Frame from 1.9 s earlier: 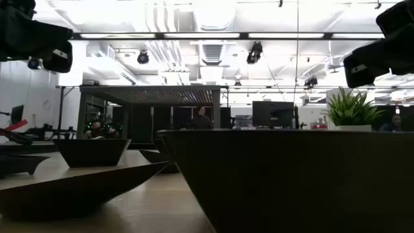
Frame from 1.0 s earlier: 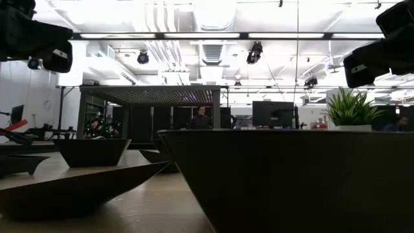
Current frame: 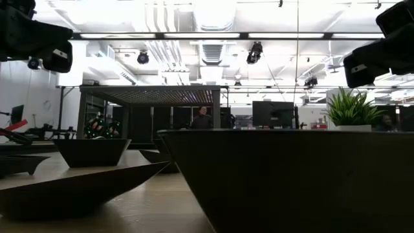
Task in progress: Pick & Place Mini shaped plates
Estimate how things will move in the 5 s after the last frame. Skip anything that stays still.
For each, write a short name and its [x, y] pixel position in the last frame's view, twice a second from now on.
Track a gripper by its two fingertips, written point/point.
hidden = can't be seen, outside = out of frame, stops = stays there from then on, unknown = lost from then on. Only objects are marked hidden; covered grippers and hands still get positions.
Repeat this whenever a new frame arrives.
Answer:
robot's left gripper: [67, 38]/[67, 38] [67, 38]/[67, 38] [67, 38]/[67, 38] [67, 37]/[67, 37] outside [99, 21]/[96, 13] [103, 53]/[100, 45] [101, 97]/[99, 95] [98, 123]/[97, 125] [97, 141]/[97, 144] [95, 144]/[95, 146]
robot's right gripper: [355, 53]/[355, 53] [366, 45]/[366, 45] [360, 37]/[360, 37] stops

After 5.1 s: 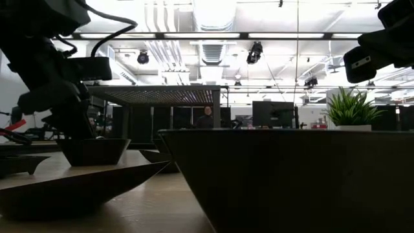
black star-shaped mini dish: [94, 151] [122, 140] [149, 68] [142, 40] [138, 69] [139, 85] [139, 87] stops
robot's left gripper: [96, 144]/[95, 145] [119, 121]/[119, 121] [134, 56]/[134, 56] [126, 37]/[126, 37] [125, 63]/[125, 63] [126, 80]/[126, 80] [128, 85]/[129, 85] [128, 72]/[134, 68] [150, 40]/[153, 32] [152, 50]/[156, 39] [162, 102]/[169, 95]

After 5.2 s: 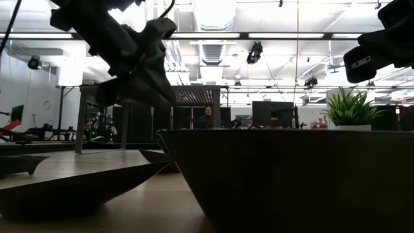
black star-shaped mini dish: [184, 151] [184, 151] [184, 151] [168, 148] [163, 105] [162, 51] [156, 42] [148, 62] [146, 77] [143, 83] [140, 87]
black teardrop-shaped mini dish: [166, 162] [166, 162] [166, 162] [157, 165] stops
robot's left gripper: [169, 110]/[176, 103] [165, 132]/[173, 127] [164, 147]/[172, 143] [170, 141]/[171, 141] [177, 105]/[177, 105] [165, 37]/[165, 37] [146, 41]/[146, 41] [140, 60]/[140, 60] [137, 75]/[137, 75] [133, 78]/[133, 78] [131, 79]/[135, 77]

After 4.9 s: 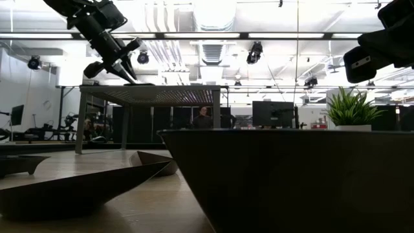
robot's left gripper: [132, 79]/[135, 77] [137, 69]/[142, 64] [156, 46]/[159, 39] [173, 5]/outside outside outside [234, 55]/[234, 31] [245, 99]/[247, 80] [247, 117]/[250, 97] [238, 118]/[238, 98] [226, 136]/[227, 124]

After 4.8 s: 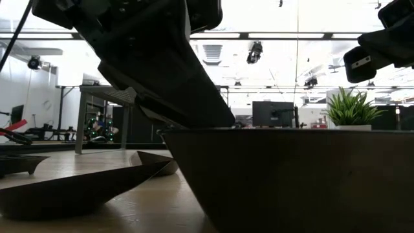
black star-shaped mini dish: [303, 181] [303, 181] [291, 163] [279, 144] [276, 155] [272, 154] [265, 161] [264, 176] [258, 174] [236, 129] [193, 55]
robot's left gripper: [228, 135]/[230, 124] [219, 137]/[220, 124] [210, 149]/[211, 140] [222, 168]/[226, 163] [228, 147]/[235, 134] [247, 123]/[257, 106] [247, 119]/[258, 106] [218, 144]/[227, 139] [211, 154]/[214, 152] [215, 129]/[216, 129] [172, 26]/[172, 26]

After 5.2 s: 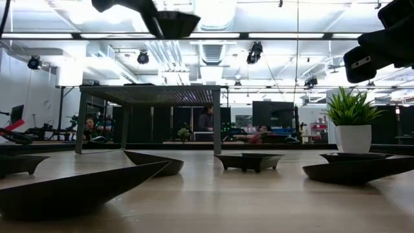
black star-shaped mini dish: [172, 24] [153, 44] [145, 67] [144, 80] [144, 82] [143, 85] stops
robot's left gripper: [158, 20]/[158, 20] [139, 38]/[139, 38] [133, 65]/[133, 65] [132, 72]/[132, 72] [133, 74]/[135, 74] [133, 72]/[138, 71] [143, 64]/[148, 62] [156, 50]/[160, 47] [170, 38]/[174, 31] [164, 47]/[166, 36] [160, 75]/[163, 63]

